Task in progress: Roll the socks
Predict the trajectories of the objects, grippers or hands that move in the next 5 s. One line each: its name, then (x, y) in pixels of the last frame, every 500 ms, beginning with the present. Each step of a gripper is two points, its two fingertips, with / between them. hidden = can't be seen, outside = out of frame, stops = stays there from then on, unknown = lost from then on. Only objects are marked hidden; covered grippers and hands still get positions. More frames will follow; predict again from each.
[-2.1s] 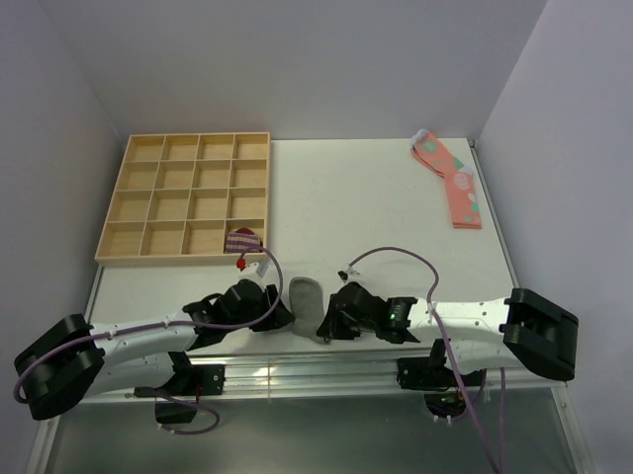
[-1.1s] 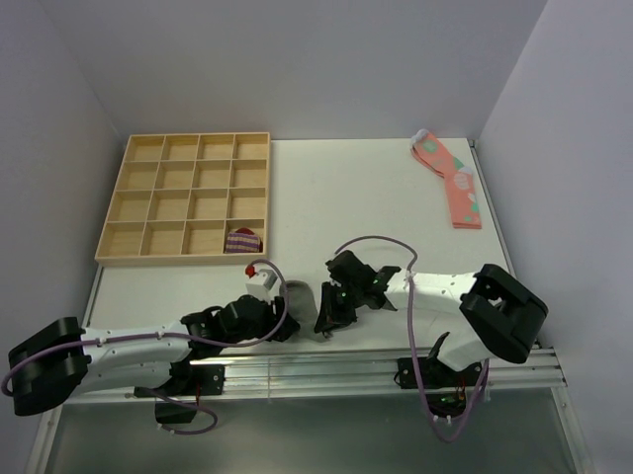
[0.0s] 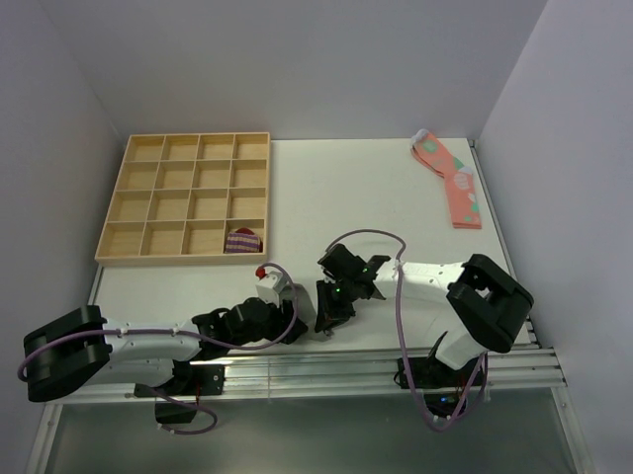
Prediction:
grey sock: (302, 316) (302, 316) (303, 317) (306, 319) (306, 320) (306, 320) (306, 321) (308, 322) (313, 321) stops
robot's left gripper: (294, 322)/(307, 326) (301, 326)/(304, 327) (304, 327)/(304, 327) (306, 332)/(306, 332) (305, 333)/(305, 333) (306, 334)/(306, 334) (307, 334)/(307, 334) (309, 335)/(309, 335) stops
robot's right gripper: (317, 330)/(320, 330) (316, 330)/(320, 330) (313, 329)/(323, 329) (311, 302)/(324, 301) (301, 290)/(314, 287) (297, 292)/(309, 289) (295, 296)/(306, 293) (304, 295)/(305, 295) (317, 293)/(317, 293) (323, 292)/(324, 292) (319, 288)/(331, 286)

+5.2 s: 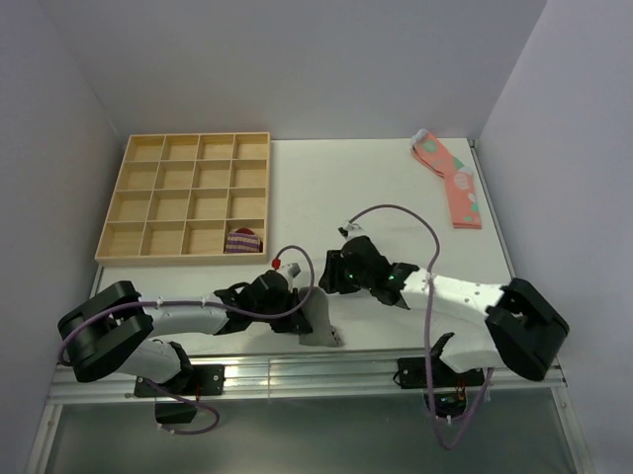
grey sock: (315, 319) (315, 317) (315, 316) (315, 316) (315, 315) (312, 314) (307, 312) stops
robot's left gripper: (310, 330)/(310, 330) (308, 328)/(308, 328) (309, 328)/(309, 328) (309, 327)/(309, 327) (309, 326)/(309, 326) (304, 325)/(304, 325) (292, 317)/(299, 317) (285, 312)/(296, 312) (291, 317)/(303, 319) (290, 316)/(302, 318) (299, 318)/(299, 318)
robot's right gripper: (320, 283)/(333, 281) (317, 314)/(329, 309) (318, 325)/(330, 319) (317, 333)/(329, 325) (318, 338)/(330, 331) (321, 336)/(326, 334) (318, 331)/(322, 330) (318, 330)/(322, 329) (316, 324)/(321, 324) stops

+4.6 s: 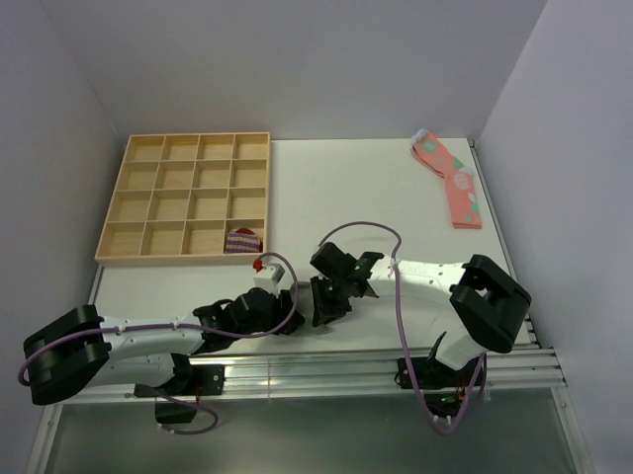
robot's left gripper: (291, 316)/(303, 318) (299, 318)/(299, 318) (302, 324)/(302, 324) (297, 324)/(297, 324) (298, 323)/(298, 323) (297, 322)/(297, 322) (296, 322)/(296, 322) (297, 322)/(297, 322) (286, 319)/(295, 318) (284, 308)/(294, 307) (288, 310)/(300, 312)
robot's right gripper: (315, 324)/(320, 324) (315, 323)/(319, 323) (313, 310)/(325, 308) (319, 322)/(331, 317) (312, 318)/(326, 311) (307, 322)/(320, 312) (304, 329)/(316, 319) (310, 325)/(315, 322) (308, 319)/(310, 318) (312, 316)/(314, 316) (312, 315)/(314, 315)

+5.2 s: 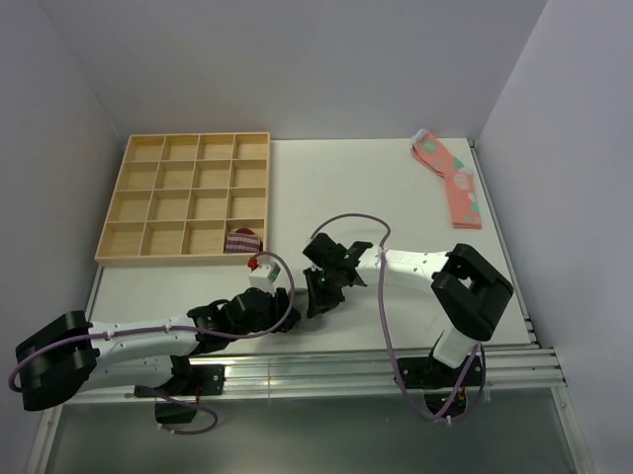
robot's left gripper: (287, 312)/(299, 314) (291, 313)/(302, 316) (300, 314)/(300, 314) (300, 315)/(300, 315) (298, 312)/(298, 312) (296, 311)/(296, 311) (296, 310)/(296, 310) (296, 310)/(296, 310) (292, 307)/(296, 307) (278, 299)/(289, 297) (276, 303)/(287, 303)
robot's right gripper: (312, 315)/(314, 315) (312, 315)/(314, 315) (311, 314)/(320, 313) (318, 295)/(331, 293) (307, 303)/(321, 296) (303, 309)/(316, 300) (301, 323)/(314, 313) (303, 320)/(309, 315) (304, 316)/(308, 314) stops

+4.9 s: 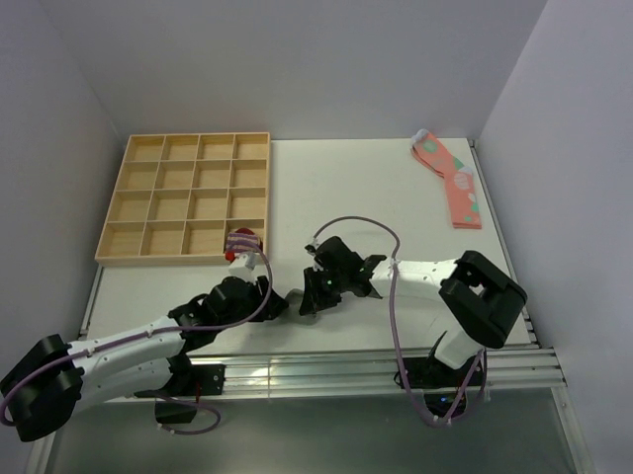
grey sock: (299, 307) (302, 309) (303, 310) (303, 310) (308, 310) (312, 310) (310, 310) (309, 310) (307, 310) (305, 310) (301, 309)
robot's left gripper: (275, 303)/(287, 302) (284, 306)/(296, 307) (287, 309)/(299, 311) (291, 310)/(298, 312) (300, 309)/(300, 309) (304, 309)/(304, 309) (301, 309)/(301, 309) (302, 308)/(302, 308) (305, 308)/(305, 308) (293, 306)/(303, 305) (272, 299)/(284, 297)
robot's right gripper: (302, 313)/(306, 312) (307, 315)/(310, 314) (309, 314)/(312, 314) (308, 314)/(311, 314) (312, 312)/(318, 311) (322, 298)/(333, 295) (315, 306)/(327, 300) (313, 313)/(327, 306) (314, 314)/(322, 310) (313, 312)/(314, 311) (308, 310)/(310, 310)

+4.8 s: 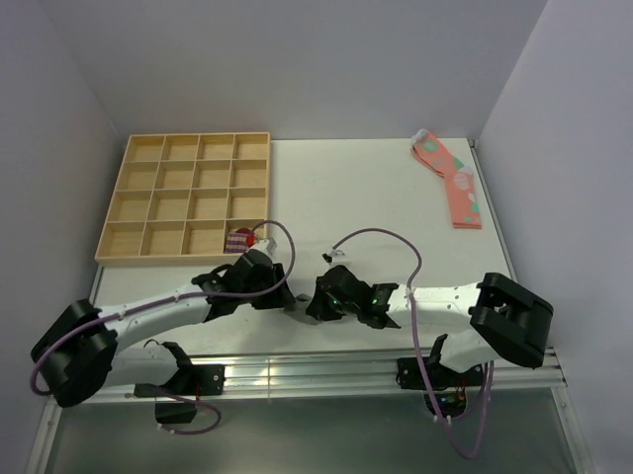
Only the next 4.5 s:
grey sock: (303, 309) (300, 308) (300, 308) (300, 309) (298, 314) (295, 317) (289, 320) (286, 321) (274, 296) (260, 262)
robot's left gripper: (281, 300)/(293, 299) (271, 310)/(284, 306) (280, 314)/(292, 309) (285, 313)/(296, 307) (288, 315)/(299, 308) (288, 314)/(299, 308) (284, 315)/(294, 309) (283, 314)/(289, 310) (280, 312)/(287, 308) (264, 281)/(271, 277)
robot's right gripper: (310, 311)/(312, 311) (306, 310)/(308, 310) (307, 310)/(309, 311) (306, 311)/(307, 312) (304, 315)/(305, 316) (300, 318)/(301, 320) (293, 320)/(294, 321) (289, 322)/(290, 324) (289, 317)/(297, 326) (311, 293)/(321, 300)

